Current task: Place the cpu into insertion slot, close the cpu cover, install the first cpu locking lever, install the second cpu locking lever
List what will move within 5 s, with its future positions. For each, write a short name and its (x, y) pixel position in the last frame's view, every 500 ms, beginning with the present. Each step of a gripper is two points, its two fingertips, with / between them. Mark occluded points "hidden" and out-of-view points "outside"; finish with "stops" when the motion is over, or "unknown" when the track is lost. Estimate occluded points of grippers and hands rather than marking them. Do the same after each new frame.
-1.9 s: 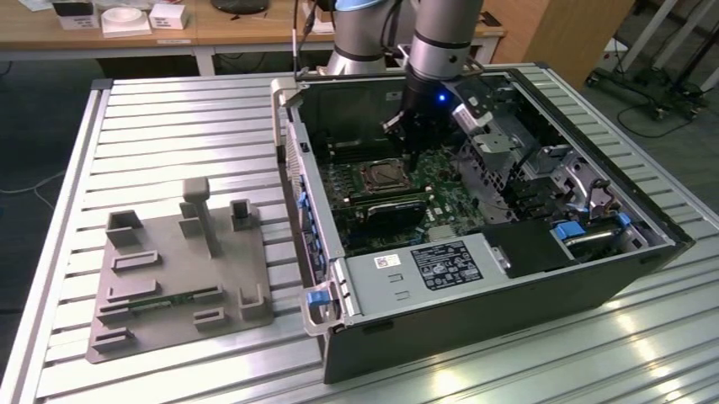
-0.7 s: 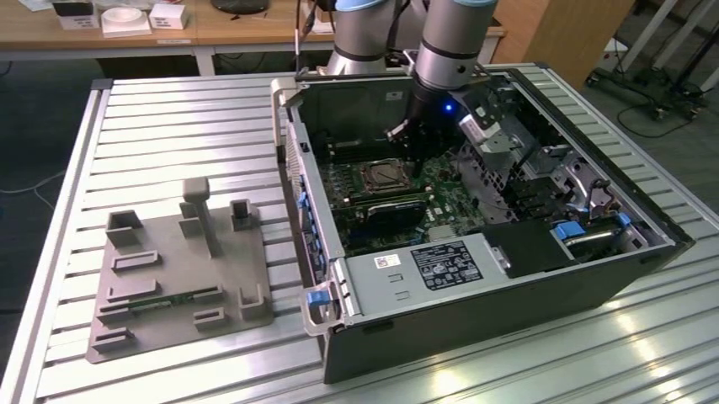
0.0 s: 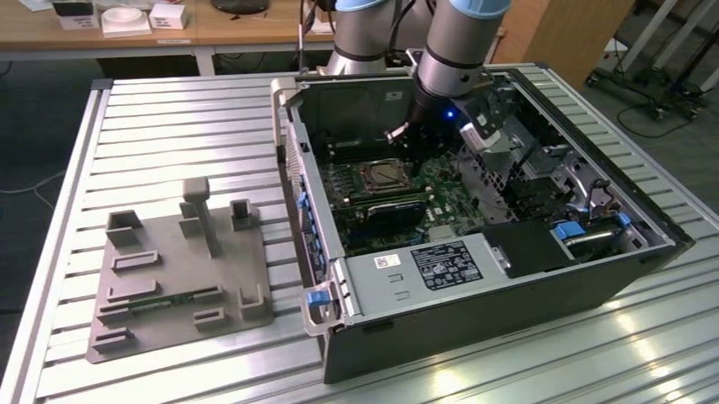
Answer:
metal cpu locking lever: (412, 177) (410, 178) (408, 179) (405, 179) (403, 180) (401, 181) (398, 182) (396, 184) stops
gripper: (411, 174)/(411, 174) (409, 177)/(409, 177) (403, 179)/(403, 179) (400, 181)/(400, 181) (397, 181)/(397, 181) (393, 180)/(393, 180) (389, 182)/(389, 182) (385, 184)/(385, 184) (381, 186)/(381, 186) (377, 188)/(377, 188) (376, 189)/(375, 189)

